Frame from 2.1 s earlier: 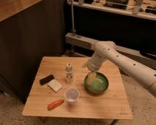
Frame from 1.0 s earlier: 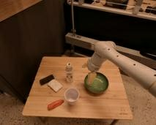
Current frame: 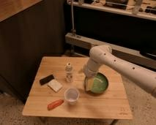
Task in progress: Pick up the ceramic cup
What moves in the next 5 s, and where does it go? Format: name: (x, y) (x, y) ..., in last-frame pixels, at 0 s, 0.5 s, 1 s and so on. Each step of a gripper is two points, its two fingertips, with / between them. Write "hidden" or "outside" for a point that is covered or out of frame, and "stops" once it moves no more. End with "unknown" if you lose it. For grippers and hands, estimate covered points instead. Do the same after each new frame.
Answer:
translucent white cup: (72, 96) (72, 96) (72, 96) (72, 96) (72, 96) (72, 96) (72, 97) (71, 97) (70, 97) (69, 98) (69, 99)
robot's right gripper: (86, 88)/(79, 73) (84, 89)/(77, 74) (83, 91)/(75, 77) (81, 93)/(73, 78) (81, 96)/(72, 82) (80, 98)/(71, 84) (79, 100)/(70, 85) (76, 98)/(71, 88) (75, 97)/(71, 90) (74, 98)/(70, 91) (74, 98)/(70, 91)

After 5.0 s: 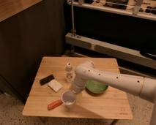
translucent white cup: (69, 99) (59, 102) (53, 104) stops
orange-red toy carrot: (55, 105) (53, 103) (52, 103) stops
robot's right gripper: (74, 98)/(70, 91) (73, 99)/(69, 92) (72, 102)/(64, 90) (69, 103)/(61, 91) (69, 103)/(61, 91) (73, 98)/(64, 85) (72, 102)/(61, 89) (68, 107)/(54, 96) (67, 108)/(53, 98) (66, 108)/(53, 99) (64, 109)/(53, 101)

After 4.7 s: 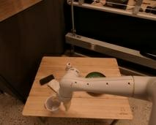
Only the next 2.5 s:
robot's right gripper: (65, 109)/(52, 99) (63, 108)/(54, 102) (62, 108)/(55, 103) (60, 103)/(59, 103) stops

